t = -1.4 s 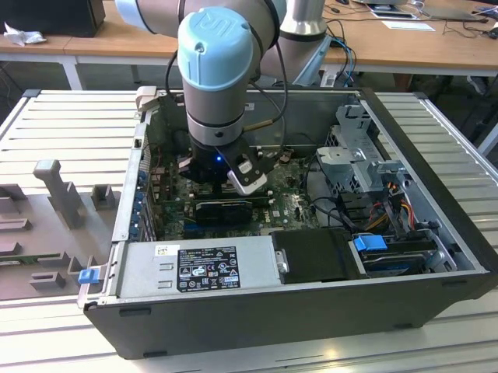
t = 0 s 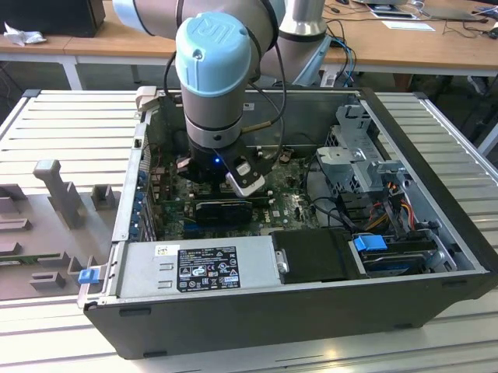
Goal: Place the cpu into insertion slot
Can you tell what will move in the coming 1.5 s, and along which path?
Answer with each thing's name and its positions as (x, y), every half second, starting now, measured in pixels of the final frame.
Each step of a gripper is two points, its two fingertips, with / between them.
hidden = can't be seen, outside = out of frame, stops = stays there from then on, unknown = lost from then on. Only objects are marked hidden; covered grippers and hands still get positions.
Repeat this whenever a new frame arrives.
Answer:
gripper: (216, 188)/(216, 188) (215, 187)/(215, 187) (215, 181)/(215, 181) (215, 176)/(214, 176)

